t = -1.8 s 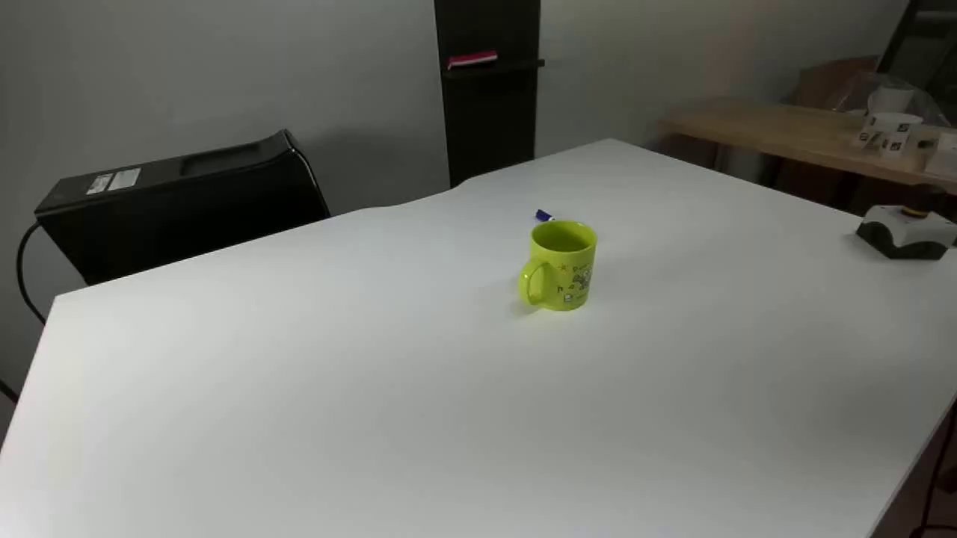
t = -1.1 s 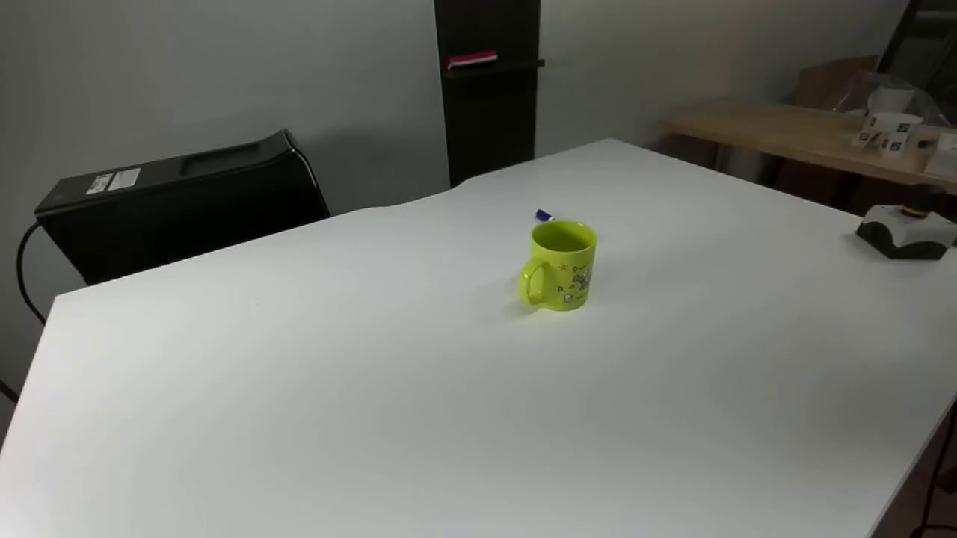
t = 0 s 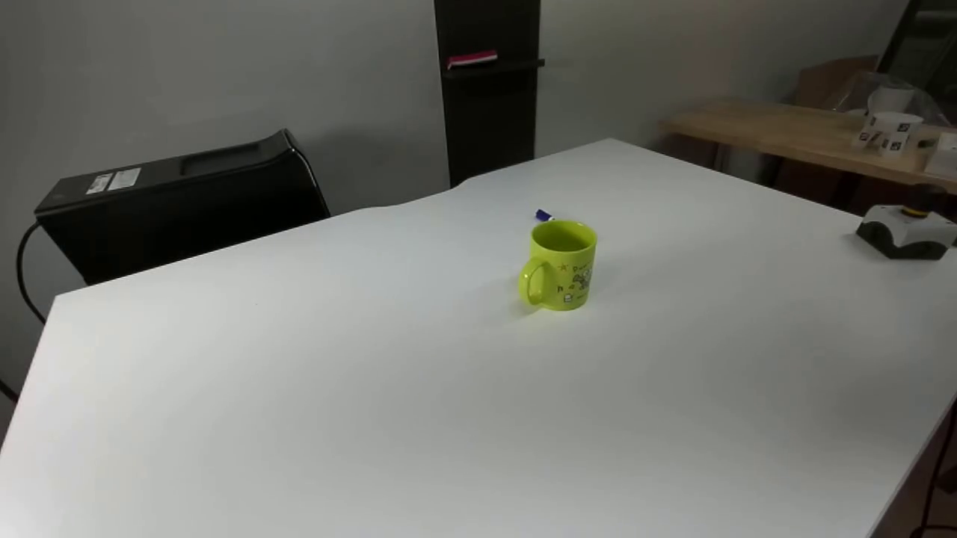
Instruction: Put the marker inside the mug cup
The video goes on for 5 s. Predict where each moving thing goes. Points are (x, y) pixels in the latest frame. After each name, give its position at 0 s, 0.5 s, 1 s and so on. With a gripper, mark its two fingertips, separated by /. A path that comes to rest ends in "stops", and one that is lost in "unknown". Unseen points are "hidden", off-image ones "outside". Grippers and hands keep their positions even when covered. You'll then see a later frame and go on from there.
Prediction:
lime green mug: (561, 265) (561, 265) (561, 265) (561, 265) (561, 265) (561, 265) (561, 265) (561, 265) (561, 265) (559, 265) (535, 265)
gripper: outside outside (916, 63)/(885, 66) (829, 109)/(792, 115) (757, 108)/(717, 117) (738, 109)/(699, 118) (738, 115)/(699, 124) (727, 192)/(698, 211) (689, 232)/(661, 257) (651, 242)/(621, 268) (620, 246)/(590, 273)

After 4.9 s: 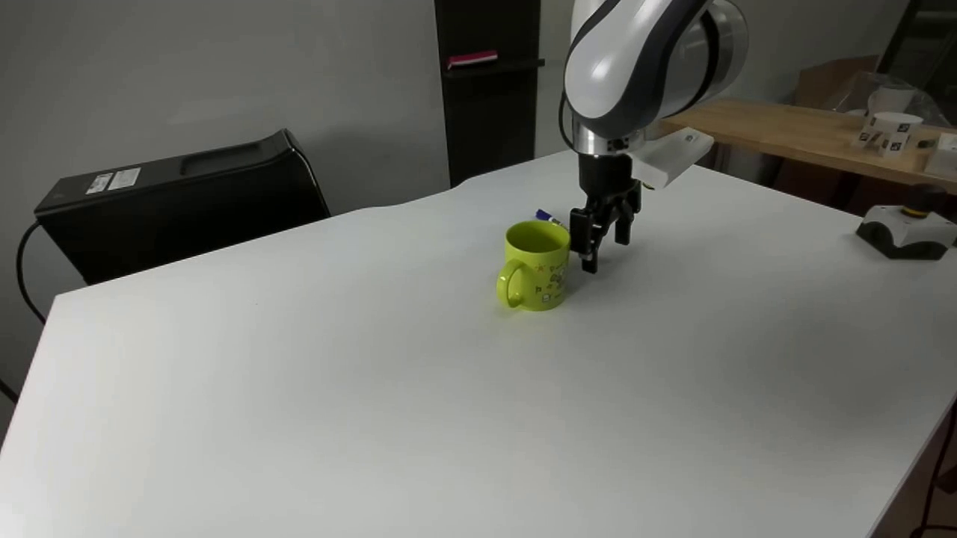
white marker with blue cap: (562, 227) (562, 227) (562, 227) (562, 227) (562, 227) (564, 226) (571, 223) (570, 223) (571, 205) (579, 185) (597, 167)
gripper: (621, 244)/(592, 271) (622, 248)/(593, 273) (615, 232)/(586, 256) (598, 222)/(566, 245) (591, 217)/(559, 239) (583, 225)/(560, 240) (583, 226)/(575, 231) (581, 227)/(573, 233) (577, 205)/(569, 212) (591, 191)/(583, 197) (608, 172)/(601, 178)

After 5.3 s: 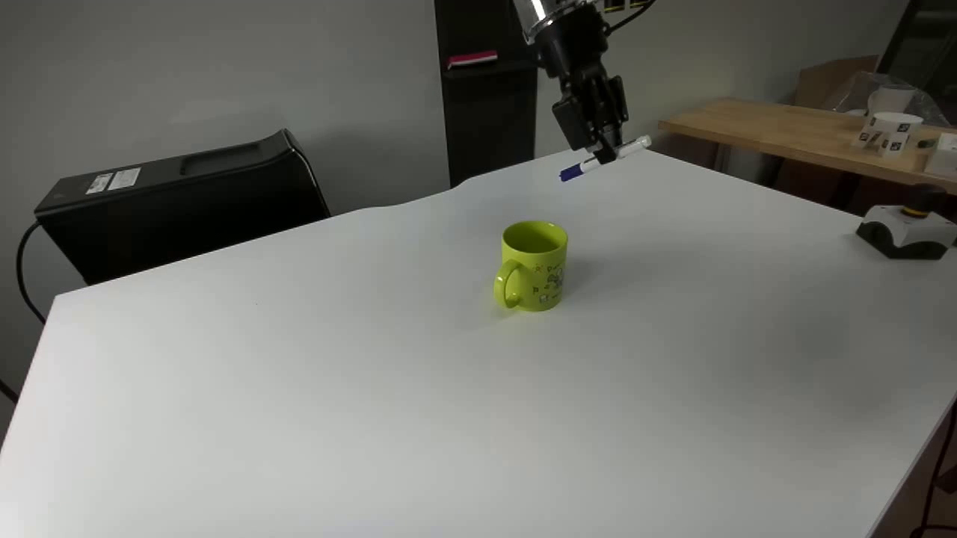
white marker with blue cap: (606, 158) (600, 178) (594, 197) (589, 214) (592, 228) (585, 240) (576, 244) (568, 246) (559, 248) stops
gripper: (617, 163)/(610, 169) (619, 178)/(612, 183) (607, 202)/(601, 207) (603, 218)/(598, 223) (605, 234)/(599, 239) (601, 246)/(596, 251) (591, 245)/(586, 251) (588, 238)/(576, 253) (574, 212)/(554, 235) (546, 154)/(521, 176) (539, 113)/(501, 134)

